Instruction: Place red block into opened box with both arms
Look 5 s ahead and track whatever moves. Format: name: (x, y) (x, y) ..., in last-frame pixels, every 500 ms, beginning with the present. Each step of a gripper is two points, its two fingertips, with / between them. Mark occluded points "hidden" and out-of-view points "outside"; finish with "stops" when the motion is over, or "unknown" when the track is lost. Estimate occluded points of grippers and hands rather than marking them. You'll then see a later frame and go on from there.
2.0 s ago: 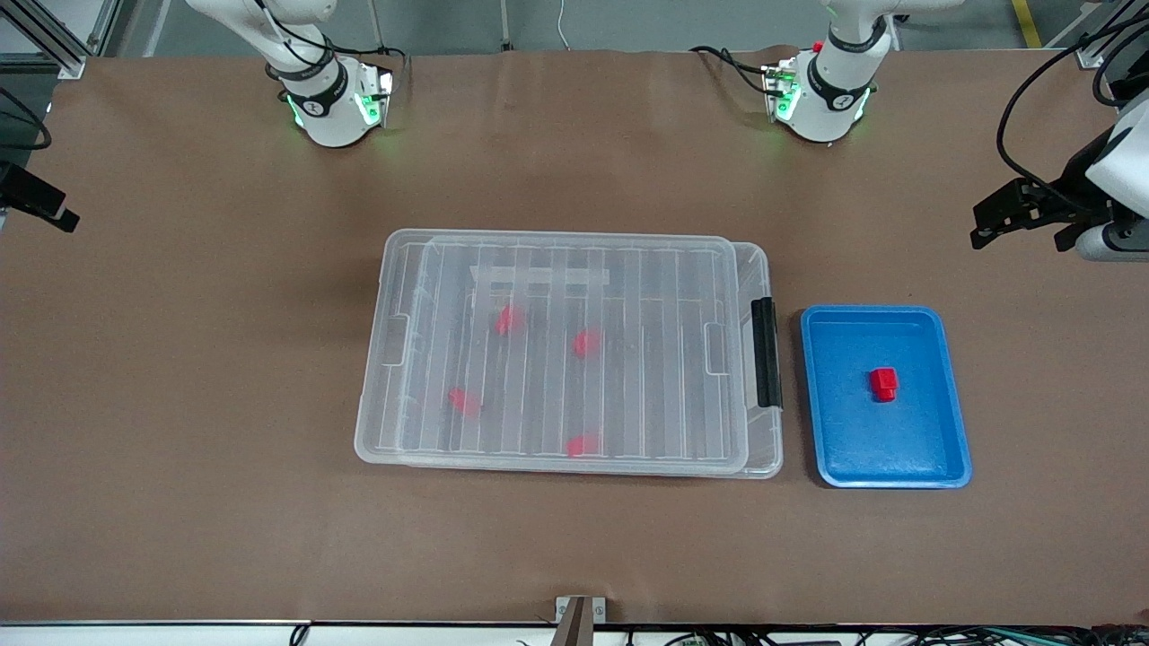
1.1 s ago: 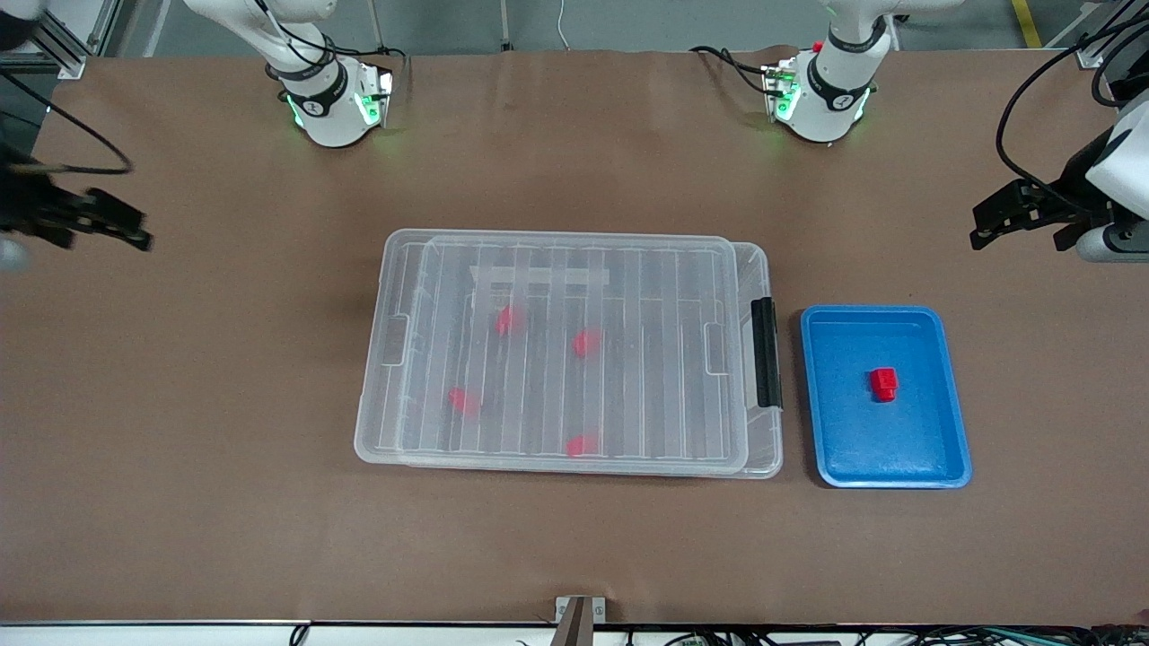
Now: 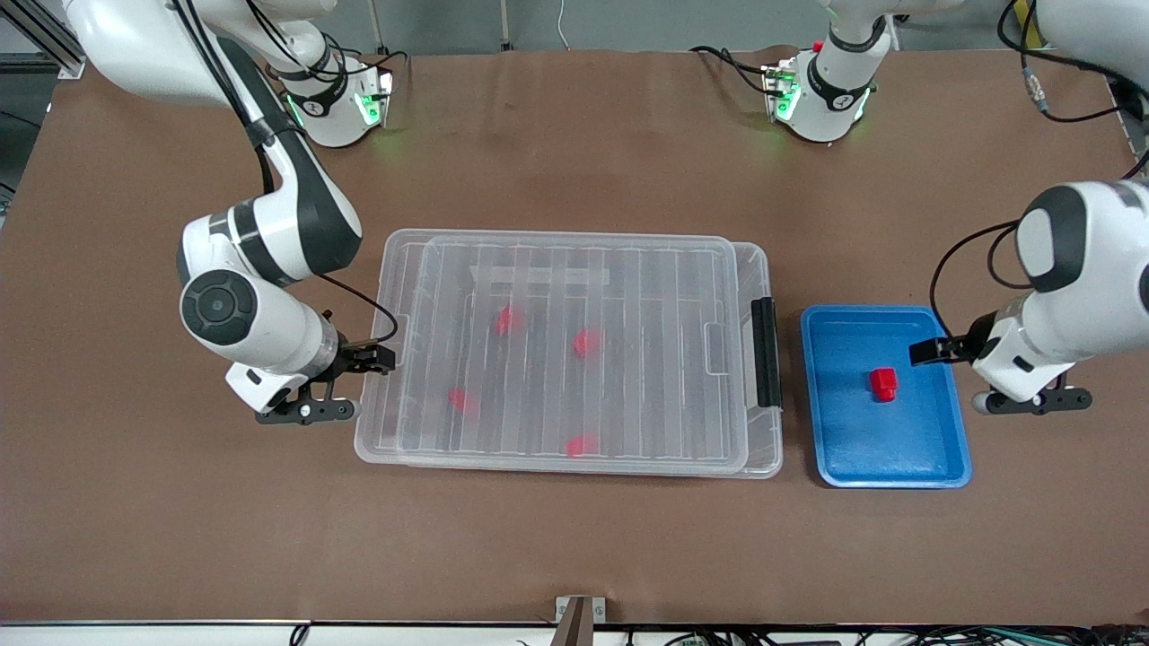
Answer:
clear plastic lid: (557, 348) (552, 349) (542, 350) (500, 351) (455, 354) (434, 355) stops
red block: (883, 384) (883, 384) (883, 384) (884, 386) (887, 386) (868, 383) (769, 369) (703, 367) hidden hidden (673, 371)
robot's left gripper: (914, 362)/(971, 358) (885, 381)/(935, 376) (868, 378)/(914, 373) (866, 385)/(895, 381) (877, 384)/(895, 382) (858, 379)/(878, 379) (741, 354)/(762, 354) (673, 355)/(692, 355) (660, 368)/(678, 369) (659, 371)/(684, 373) (661, 370)/(712, 371)
robot's right gripper: (327, 372)/(383, 368) (330, 372)/(386, 367) (308, 380)/(365, 374) (261, 389)/(318, 381) (214, 393)/(273, 383) (195, 394)/(254, 382) (178, 388)/(241, 379) (34, 309)/(112, 313) outside/(45, 249) outside/(49, 252) outside/(51, 254)

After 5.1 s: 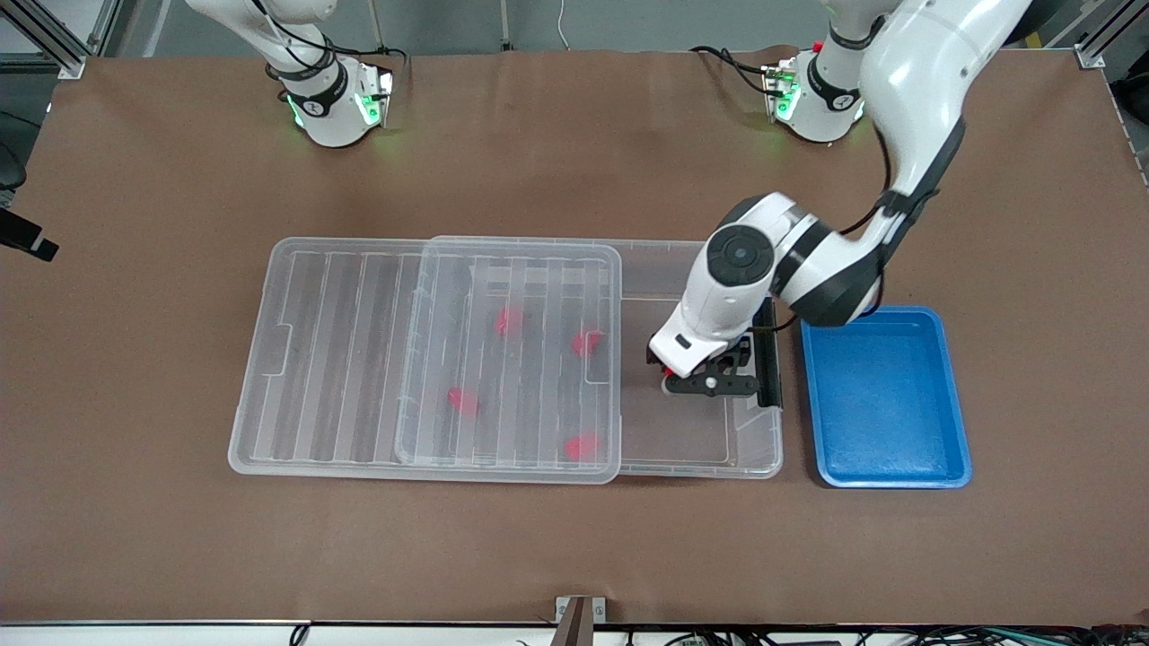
clear plastic lid: (434, 355) (435, 355) (436, 355) (437, 355) (442, 355) (471, 352) (493, 349) (515, 345) (534, 343) stops
robot's left gripper: (665, 365)/(717, 367) (803, 333)/(871, 335) (946, 293)/(1025, 292) (960, 271)/(1033, 269) (958, 252)/(1032, 249) (954, 251)/(1026, 249) (957, 250)/(1030, 248) (959, 252)/(1033, 251) (951, 254)/(1025, 254) stops
robot's right gripper: outside/(51, 254) outside/(55, 255) (52, 360)/(121, 354) (190, 393)/(207, 389) (253, 392)/(254, 392) (286, 390)/(286, 390) (318, 387)/(318, 387) (342, 386)/(342, 386) (352, 388)/(353, 388) (358, 389)/(358, 389) (332, 395)/(336, 394)

